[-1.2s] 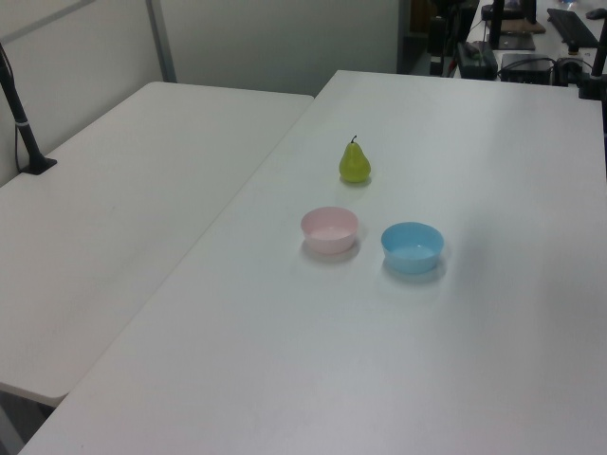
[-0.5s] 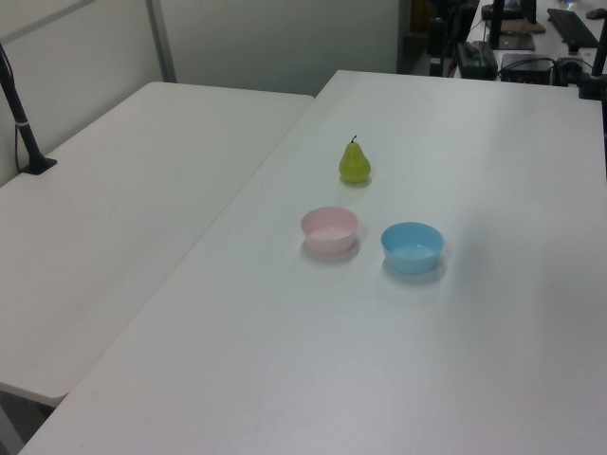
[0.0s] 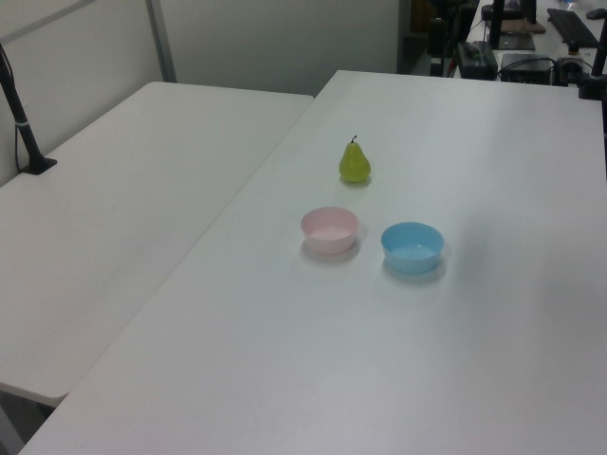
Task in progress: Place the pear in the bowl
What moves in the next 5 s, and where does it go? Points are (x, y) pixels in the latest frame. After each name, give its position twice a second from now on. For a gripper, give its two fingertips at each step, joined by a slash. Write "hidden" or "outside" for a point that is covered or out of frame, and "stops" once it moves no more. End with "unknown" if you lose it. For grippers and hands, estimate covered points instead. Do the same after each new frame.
green pear: (355, 164) (355, 164) (355, 164) (355, 164) (355, 164) (355, 164) (354, 164) (353, 161) (353, 149) (347, 159) (339, 187)
gripper: (447, 58)/(436, 75) (436, 62)/(426, 79) (423, 70)/(411, 87) (411, 92)/(399, 109) (395, 120)/(383, 138) (374, 133)/(362, 152) (362, 153)/(349, 172) (358, 158)/(348, 171) (357, 139)/(348, 153) (351, 151)/(340, 165) (342, 183)/(330, 198)

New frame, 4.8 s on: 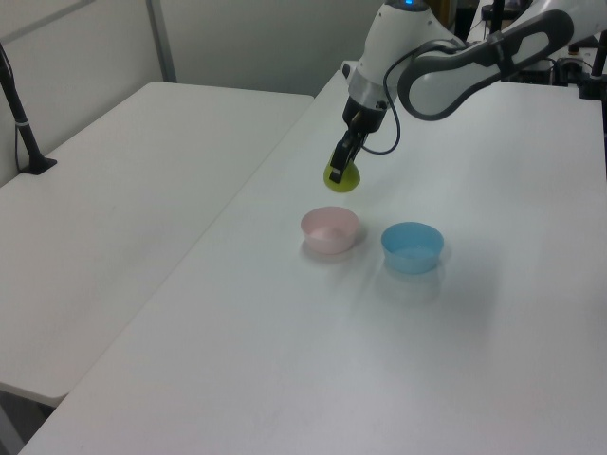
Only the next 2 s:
green pear: (341, 173) (335, 202) (328, 217) (330, 225) (330, 225)
gripper: (345, 167)/(333, 181) (338, 195)/(327, 211) (331, 212)/(320, 228) (333, 209)/(320, 232) (344, 165)/(329, 186)

